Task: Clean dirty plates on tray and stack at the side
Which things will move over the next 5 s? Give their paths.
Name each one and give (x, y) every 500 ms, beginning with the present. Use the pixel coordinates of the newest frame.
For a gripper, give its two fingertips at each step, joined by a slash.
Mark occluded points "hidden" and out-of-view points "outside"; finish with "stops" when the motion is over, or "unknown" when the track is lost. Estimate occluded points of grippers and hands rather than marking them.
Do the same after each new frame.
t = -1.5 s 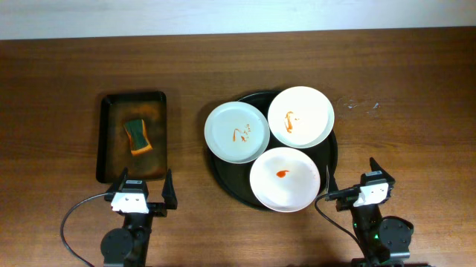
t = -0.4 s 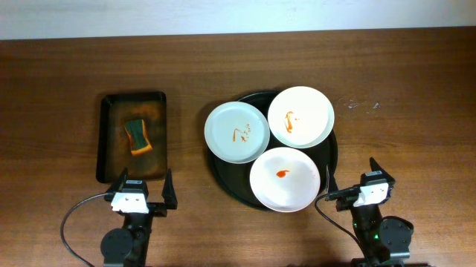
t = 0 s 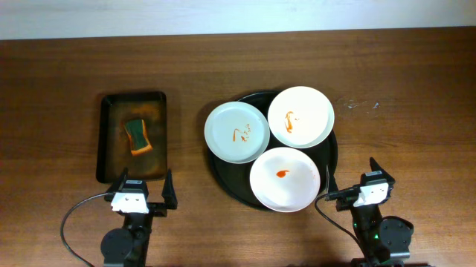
green and orange sponge: (138, 136) (138, 136) (138, 136) (138, 136) (138, 136) (138, 136) (137, 133) (136, 127) (134, 121) (133, 121) (154, 133)
robot's left gripper: (129, 170)/(169, 171) (129, 171)/(169, 172) (122, 152)/(164, 151) (117, 140)/(153, 136) (124, 137)/(142, 134) (134, 139)/(140, 138) (138, 130)/(138, 130) (141, 122)/(141, 122) (135, 119)/(135, 119) (135, 119)/(135, 119) (164, 130)/(164, 130)
robot's right gripper: (329, 166)/(369, 159) (330, 172)/(366, 168) (329, 173)/(364, 177) (319, 173)/(352, 178) (318, 174)/(352, 178) (318, 174)/(352, 178) (319, 175)/(353, 179) (319, 176)/(353, 180) (319, 176)/(353, 180) (319, 177)/(353, 181) (319, 184)/(339, 188)

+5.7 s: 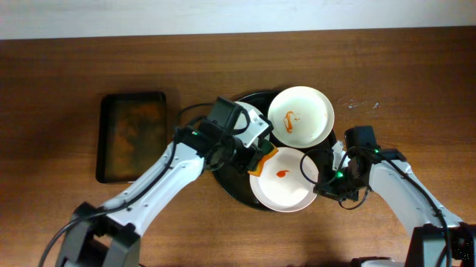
green and orange sponge: (262, 158) (285, 171) (287, 180) (275, 170) (255, 157) (233, 146) (212, 136) (229, 146) (292, 182) (273, 175) hidden
pale pink plate: (285, 179) (283, 187) (283, 187) (283, 187) (262, 171) (264, 170) (272, 173) (307, 156) (295, 173) (271, 161) (258, 158)
pale grey-green plate: (237, 132) (237, 132) (237, 132) (237, 132) (238, 109) stops
robot's left gripper: (260, 158)/(260, 158) (288, 174)/(288, 174) (290, 185)/(290, 185) (271, 169)/(271, 169) (248, 149)/(248, 149) (212, 134)/(212, 134) (213, 134)/(213, 134) (228, 135)/(228, 135) (293, 182)/(293, 182) (271, 171)/(271, 171) (208, 133)/(208, 133)
robot's right gripper: (314, 191)/(318, 192) (316, 191)/(316, 191) (316, 191)/(316, 191) (316, 191)/(316, 191) (314, 192)/(317, 193) (282, 174)/(297, 177) (307, 177)/(307, 177) (335, 160)/(335, 160) (327, 170)/(327, 170) (322, 167)/(322, 167) (287, 155)/(301, 157)

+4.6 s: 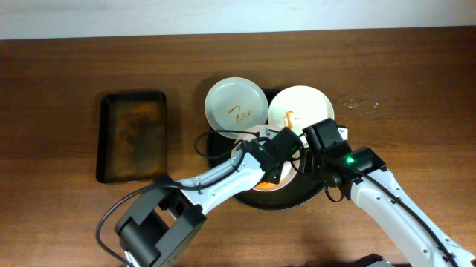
green and orange sponge: (269, 174) hidden hidden (211, 139) (233, 155) (255, 172) (271, 183) (265, 182) (256, 177) (238, 157) (221, 153)
pale pink plate: (266, 158) (256, 158) (282, 146) (308, 135) (299, 150) (290, 166) (283, 178) (273, 173) (265, 169) (266, 168) (273, 172)
robot's left gripper: (262, 169)/(262, 169) (202, 131)/(202, 131) (203, 133)/(203, 133) (203, 133)/(203, 133) (203, 132)/(203, 132) (266, 155)/(266, 155) (271, 183)/(271, 183) (273, 180)/(273, 180) (254, 179)/(254, 179) (220, 145)/(220, 145) (206, 146)/(206, 146)
robot's right gripper: (321, 166)/(321, 166) (281, 160)/(295, 161) (303, 152)/(303, 152) (338, 146)/(338, 146) (339, 133)/(339, 133) (322, 174)/(322, 174) (323, 183)/(323, 183) (305, 177)/(305, 177) (292, 176)/(292, 176) (300, 180)/(300, 180) (310, 170)/(320, 172)

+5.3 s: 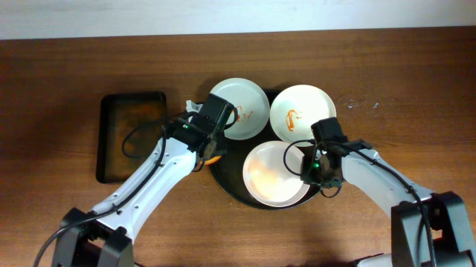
green and orange sponge: (212, 151) (212, 151) (212, 151) (212, 151) (212, 151) (218, 150) (259, 149) (286, 164) (302, 180) (283, 162) (251, 150)
pale pink plate: (277, 174) (291, 156) (318, 130) (350, 135) (399, 146) stops
cream white plate: (303, 115) (303, 115) (303, 115) (303, 115) (303, 115) (303, 121) (305, 164) (305, 174) (305, 172) (301, 170) (280, 159)
robot's left gripper: (206, 146)/(206, 146) (206, 147)/(206, 147) (206, 147)/(206, 147) (206, 147)/(206, 147) (206, 147)/(206, 147) (206, 147)/(206, 147) (245, 148)/(245, 148) (308, 177)/(308, 177) (299, 178)/(299, 178) (280, 162)/(280, 162) (243, 143)/(243, 143)
robot's right gripper: (304, 178)/(314, 180) (332, 153)/(332, 153) (351, 136)/(351, 136) (396, 147)/(396, 147) (407, 133)/(418, 146) (330, 122)/(331, 122) (338, 178)/(338, 178) (338, 181)/(338, 181) (339, 182)/(339, 182) (343, 186)/(343, 186) (330, 156)/(343, 160)

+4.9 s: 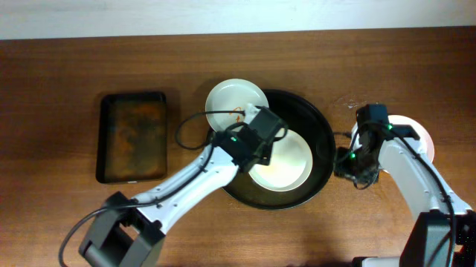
green and orange sponge: (260, 153) (204, 139) (204, 140) (204, 140) (204, 140) (195, 142) (189, 143) (206, 141) (215, 138) (212, 136) (222, 139)
cream white plate: (280, 159) (283, 156) (305, 140) (317, 119) (368, 120) (401, 138) (402, 145) stops
pale grey-green plate: (237, 110) (237, 110) (237, 109) (237, 109) (237, 109) (237, 109) (235, 124) (250, 151) (262, 163) (263, 165) (264, 167)
robot's left gripper: (255, 146)/(255, 146) (199, 135)/(199, 135) (199, 136)/(199, 136) (199, 136)/(199, 136) (199, 136)/(199, 136) (198, 138)/(198, 138) (183, 139)/(183, 139) (199, 136)/(199, 136) (210, 139)/(210, 139) (206, 134)/(206, 134) (217, 132)/(217, 132)
robot's right gripper: (335, 174)/(345, 177) (302, 161)/(313, 163) (322, 145)/(322, 145) (363, 120)/(363, 120) (385, 117)/(385, 117) (383, 122)/(402, 135) (256, 125)/(270, 125) (295, 164)/(295, 164) (296, 135)/(303, 135) (289, 173)/(303, 179) (294, 177)/(295, 177)

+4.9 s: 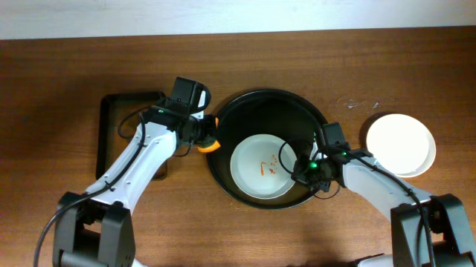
green and orange sponge: (209, 135) (265, 157) (279, 176) (245, 156) (277, 170) (255, 158) (233, 145) (218, 138) (215, 138) (207, 138) (176, 140)
pale grey-green plate: (264, 166) (263, 171) (263, 171) (263, 170) (263, 171) (273, 159) (283, 146) (298, 135) (318, 125) (342, 120) (380, 136)
robot's left gripper: (208, 134)/(208, 134) (270, 160)/(270, 160) (279, 176)/(279, 176) (244, 156)/(244, 156) (277, 169)/(277, 169) (275, 158)/(275, 158) (221, 136)/(221, 136) (211, 134)/(211, 134) (211, 134)/(211, 134) (211, 134)/(211, 134) (206, 138)/(206, 138)
robot's right gripper: (294, 178)/(294, 178) (295, 177)/(295, 177) (295, 178)/(295, 178) (295, 178)/(295, 178) (295, 179)/(295, 179) (295, 179)/(295, 179) (301, 169)/(301, 169) (336, 131)/(336, 131) (338, 122)/(338, 122) (391, 125)/(391, 125) (395, 138)/(416, 153)

